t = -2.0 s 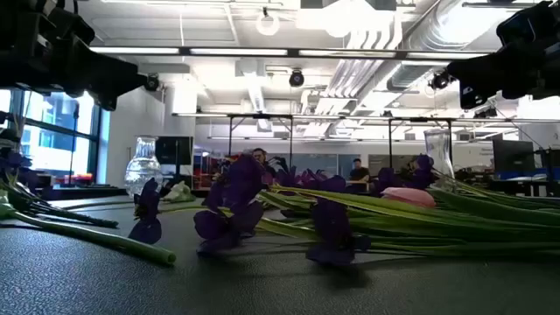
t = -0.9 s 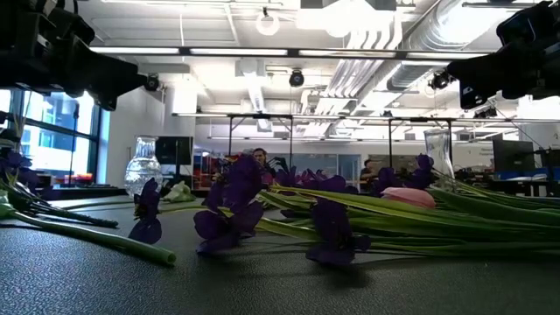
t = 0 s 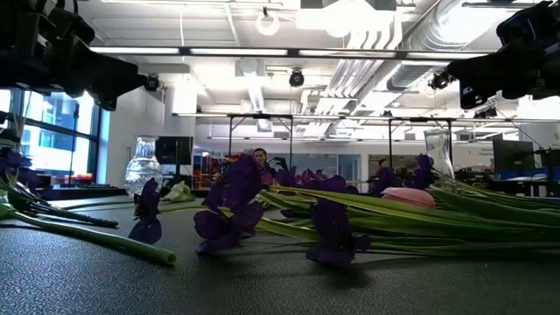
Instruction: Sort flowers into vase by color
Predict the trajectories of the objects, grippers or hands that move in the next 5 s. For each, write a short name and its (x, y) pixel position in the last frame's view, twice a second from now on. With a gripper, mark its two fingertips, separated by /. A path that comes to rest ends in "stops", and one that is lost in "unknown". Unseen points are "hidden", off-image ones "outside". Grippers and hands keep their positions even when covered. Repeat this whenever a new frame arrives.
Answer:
white tulip: hidden hidden hidden hidden hidden hidden hidden hidden (394, 112) (399, 56) (418, 49)
right gripper: (447, 68)/(464, 108) (447, 68)/(464, 108) (447, 68)/(464, 108) (446, 50)/(466, 111) (440, 51)/(481, 102) (457, 152)/(522, 138) (471, 191)/(495, 191) (463, 192)/(479, 192) (405, 129)/(413, 131) (390, 36)/(397, 38) (410, 24)/(415, 29)

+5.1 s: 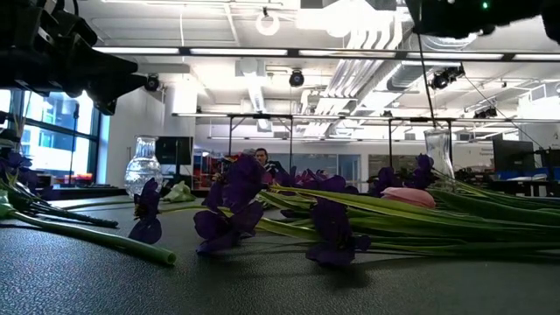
white tulip: (422, 51) (429, 70) (431, 83) (437, 93) (445, 94) stops
left gripper: (147, 80)/(113, 114) (147, 81)/(112, 115) (147, 81)/(112, 115) (147, 81)/(112, 116) (147, 81)/(112, 116) (147, 81)/(112, 116) (147, 81)/(112, 116) (147, 80)/(112, 116) (150, 69)/(112, 104) (170, 64)/(138, 92) (200, 67)/(181, 85)
right gripper: (415, 26)/(420, 31) (423, 54)/(429, 58) (424, 69)/(432, 73) (420, 74)/(436, 79) (412, 68)/(439, 77) (405, 42)/(426, 52) (397, 16)/(414, 26) outside (318, 23)/(308, 5) (319, 43)/(314, 31) (321, 78)/(325, 75)

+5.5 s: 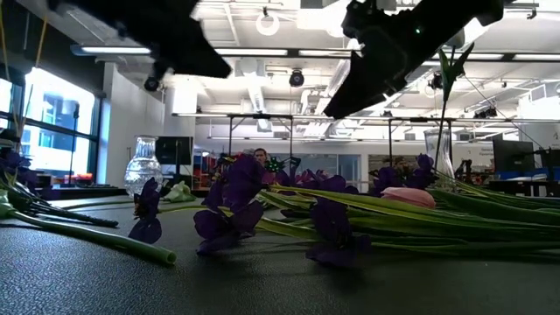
bunch of small magenta flowers: (255, 188) (255, 188) (255, 188) (255, 188) (252, 187) (248, 187) (244, 187) (240, 187) (241, 128) (243, 68) (190, 42)
left gripper: (230, 70)/(224, 77) (245, 145)/(230, 147) (249, 183)/(221, 184) (247, 196)/(222, 196) (229, 189)/(215, 186) (222, 192)/(210, 190) (214, 195)/(205, 194) (207, 198)/(200, 198) (216, 147)/(210, 150) (226, 95)/(220, 102) (184, 55)/(179, 62)
right gripper: (324, 112)/(336, 118) (344, 106)/(354, 111) (355, 89)/(368, 95) (356, 87)/(370, 93) (356, 87)/(370, 93) (356, 86)/(370, 92) stops

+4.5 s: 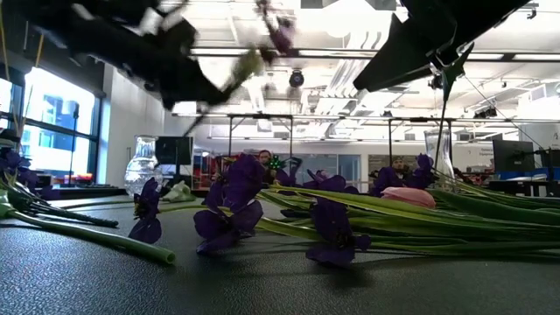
bunch of small magenta flowers: (243, 68) (190, 42) (159, 32) (159, 46) (159, 58) (152, 62) (147, 76) (150, 99) (155, 110) stops
left gripper: (226, 95)/(220, 102) (184, 55)/(179, 62) (160, 36)/(155, 45) (160, 49)/(156, 60) (160, 60)/(156, 72) (154, 62)/(150, 76) (149, 74)/(145, 86) (148, 79)/(144, 93) (150, 101)/(136, 110) (146, 102)/(129, 110) (140, 97)/(122, 106)

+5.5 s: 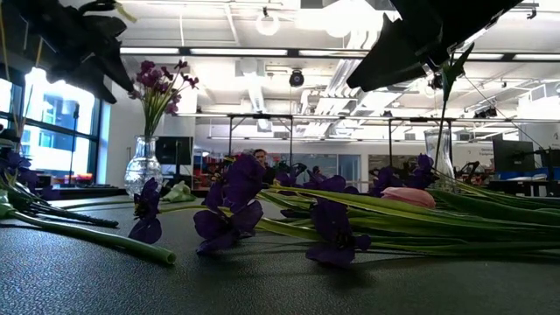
pink tulip: (488, 209) (488, 209) (488, 209) (488, 209) (488, 209) (487, 205) (482, 186) (476, 166) (471, 128) (466, 64) (439, 49)
left gripper: (134, 91)/(115, 102) (160, 45)/(154, 66) (169, 64)/(163, 79) (178, 82)/(172, 92) (181, 89)/(176, 98) (182, 89)/(177, 99) (182, 88)/(177, 100) (183, 88)/(177, 100) (183, 87)/(177, 100) (184, 86)/(177, 99) (188, 85)/(179, 96)
right gripper: (347, 82)/(362, 91) (347, 58)/(355, 73) outside outside outside outside outside outside outside outside (416, 6)/(425, 9)

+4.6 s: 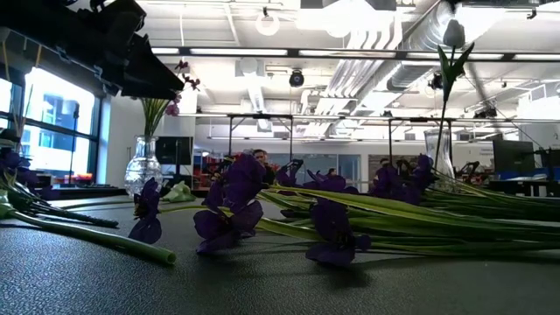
pink tulip: (466, 51) (436, 47) (448, 31) (431, 33) (406, 38) (407, 33) (414, 25) (425, 60) (424, 72) (424, 93) (427, 118)
left gripper: (184, 86)/(177, 99) (189, 84)/(180, 95) (202, 69)/(190, 79) (208, 61)/(197, 73) (212, 56)/(203, 70) (217, 68)/(208, 80) (221, 83)/(213, 94) stops
right gripper: outside (412, 6)/(422, 8) outside outside outside outside (411, 0)/(418, 3) (420, 44)/(427, 48) (418, 57)/(425, 62) (415, 65)/(430, 68) (417, 68)/(440, 70)

